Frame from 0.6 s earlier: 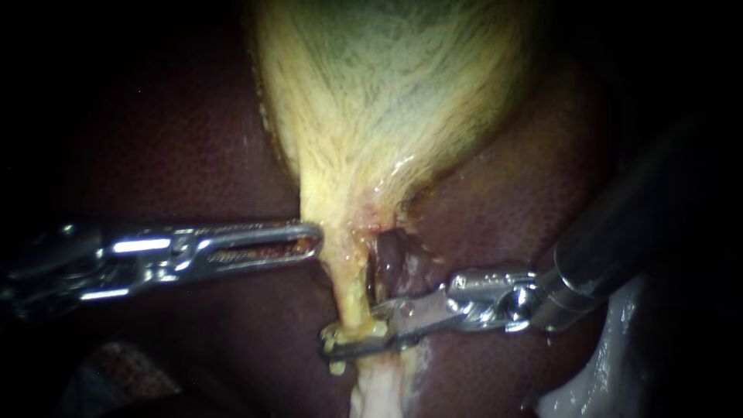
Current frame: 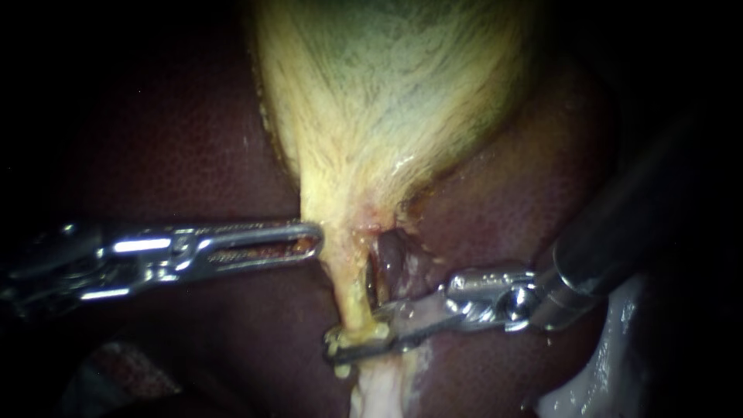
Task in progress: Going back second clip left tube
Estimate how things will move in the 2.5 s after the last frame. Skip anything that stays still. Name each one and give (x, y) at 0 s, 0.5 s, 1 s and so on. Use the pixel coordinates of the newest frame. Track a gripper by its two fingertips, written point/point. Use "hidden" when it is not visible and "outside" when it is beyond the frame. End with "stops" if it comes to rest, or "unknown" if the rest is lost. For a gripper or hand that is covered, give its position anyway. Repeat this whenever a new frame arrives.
pale plastic surgical clip: (356, 346) (363, 331) stops
left gripper: (322, 236)/(319, 245) (320, 236)/(318, 245) (320, 236)/(318, 245) (324, 230)/(321, 240) (340, 227)/(337, 236) (358, 226)/(354, 236)
right gripper: (331, 339)/(327, 356) (366, 281)/(349, 352) (382, 279)/(394, 345) (437, 245)/(447, 315) (461, 229)/(473, 301) (462, 229)/(474, 302)

